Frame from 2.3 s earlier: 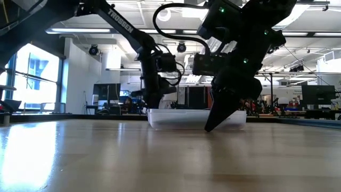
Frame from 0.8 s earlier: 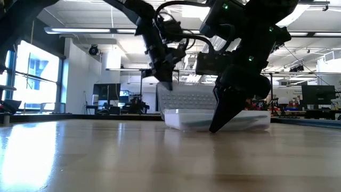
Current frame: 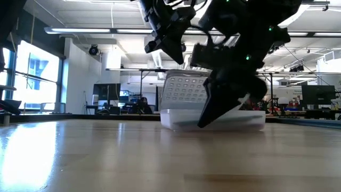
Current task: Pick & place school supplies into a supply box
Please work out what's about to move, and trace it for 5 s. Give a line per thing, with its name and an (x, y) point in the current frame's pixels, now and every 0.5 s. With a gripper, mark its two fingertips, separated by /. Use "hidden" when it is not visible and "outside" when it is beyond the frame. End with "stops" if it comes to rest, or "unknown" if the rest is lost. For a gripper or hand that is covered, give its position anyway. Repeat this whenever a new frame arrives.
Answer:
translucent plastic supply box with hinged lid: (212, 101) (216, 96) (220, 93) (218, 91) (222, 117) (224, 133) (224, 133) (212, 132) (199, 129) (189, 126) (189, 126)
green pen: (218, 121) (217, 123) (238, 129) (250, 133) (258, 156) (259, 157) (260, 157) (237, 155) (217, 150) (206, 144) (206, 144)
robot's left gripper: (181, 62)/(181, 62) (181, 62)/(182, 62) (184, 58)/(185, 57) (188, 56)/(189, 55) (187, 56)/(189, 56) (161, 68)/(162, 68) (166, 80)/(166, 80) (153, 123)/(153, 124) (124, 109)/(124, 110) (123, 87)/(123, 87) (116, 71)/(116, 72)
robot's right gripper: (201, 126)/(201, 126) (206, 79)/(206, 80) (233, 45)/(233, 45) (271, 26)/(271, 26) outside outside outside (270, 124)/(270, 124) (217, 124)/(217, 124) (194, 107)/(194, 107) (192, 64)/(192, 64)

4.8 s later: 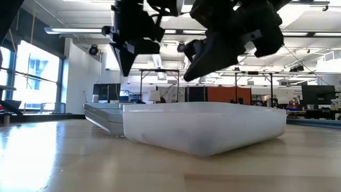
translucent plastic supply box with hinged lid: (189, 126) (189, 126) (184, 126) (177, 125) (177, 117) (154, 119) (143, 119) (141, 118) (141, 118) (148, 109) (152, 108)
green pen: (206, 144) (206, 144) (202, 144) (198, 144) (189, 139) hidden hidden hidden hidden (166, 130) (165, 130)
robot's left gripper: (125, 74)/(125, 74) (107, 61)/(108, 62) (103, 93)/(104, 93) (121, 109)/(122, 108) (141, 92)/(142, 92) (168, 22)/(168, 22) (91, 62)/(92, 62) (68, 110)/(69, 110) (84, 122)/(84, 122) (121, 109)/(121, 109) (144, 84)/(145, 83)
robot's right gripper: (187, 79)/(187, 79) (243, 69)/(243, 69) (301, 103)/(301, 103) (275, 146)/(275, 146) (247, 142)/(247, 142) (212, 132)/(212, 132) (206, 130)/(206, 130) (212, 132)/(212, 132) (210, 132)/(210, 132) (208, 131)/(208, 131) (211, 133)/(211, 133)

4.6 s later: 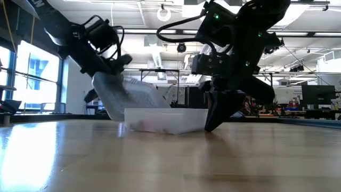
translucent plastic supply box with hinged lid: (150, 107) (152, 109) (155, 111) (157, 113) (157, 113) (159, 114) (162, 114) (159, 113) (157, 113) stops
green pen: (166, 130) (165, 129) (164, 129) (163, 128) (163, 128) (167, 127) (167, 128) (161, 129) (155, 131) (152, 132) (152, 132)
robot's left gripper: (128, 102)/(129, 102) (148, 79)/(148, 78) (160, 58)/(160, 57) (152, 65)/(152, 65) (152, 90)/(153, 89) (154, 102)/(154, 101) (153, 103)/(154, 103) (136, 92)/(137, 92) (134, 97)/(134, 97) (124, 61)/(125, 61) (90, 14)/(90, 14)
robot's right gripper: (209, 132)/(209, 132) (210, 133)/(210, 133) (195, 125)/(195, 125) (204, 129)/(204, 129) (181, 80)/(181, 80) (180, 104)/(180, 104) (194, 104)/(194, 104) (210, 107)/(210, 107) (207, 101)/(207, 101) (211, 24)/(211, 24) (277, 7)/(277, 7)

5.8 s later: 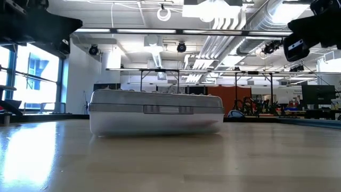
robot's left gripper: (80, 22)/(80, 21) (80, 38)/(78, 36) stops
robot's right gripper: (292, 22)/(292, 22) (289, 30)/(289, 30) (289, 34)/(289, 34) stops

